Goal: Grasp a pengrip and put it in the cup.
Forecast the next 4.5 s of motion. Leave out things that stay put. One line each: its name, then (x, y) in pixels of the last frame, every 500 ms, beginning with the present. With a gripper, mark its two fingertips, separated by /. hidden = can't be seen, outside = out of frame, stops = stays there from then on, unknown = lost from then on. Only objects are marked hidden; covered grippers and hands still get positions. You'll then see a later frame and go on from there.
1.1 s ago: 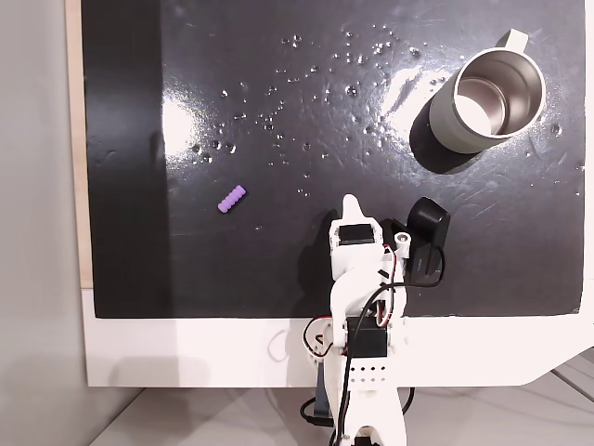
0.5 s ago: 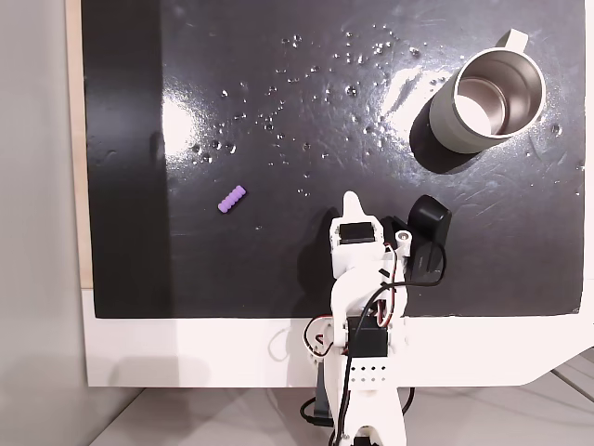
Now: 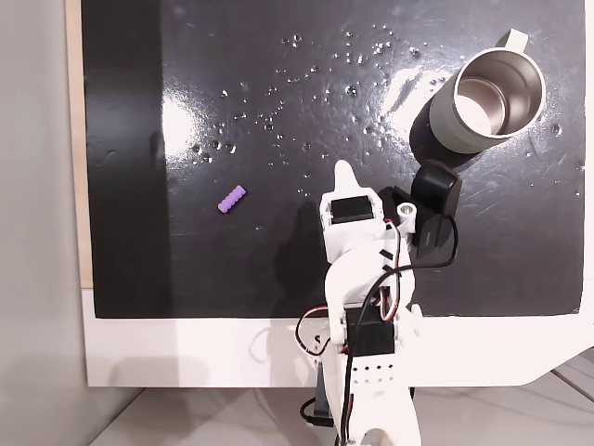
purple pen grip: (232, 199) (232, 199) hidden hidden hidden hidden hidden hidden (441, 139) (504, 104)
gripper: (339, 161)/(340, 161) (283, 130)/(284, 130) (204, 202)/(204, 202) (219, 214)/(236, 202) (229, 213)/(242, 200) (236, 200)/(240, 195) (242, 210)/(242, 210) (306, 209)/(306, 208) (448, 132)/(449, 131) (513, 92)/(514, 92)

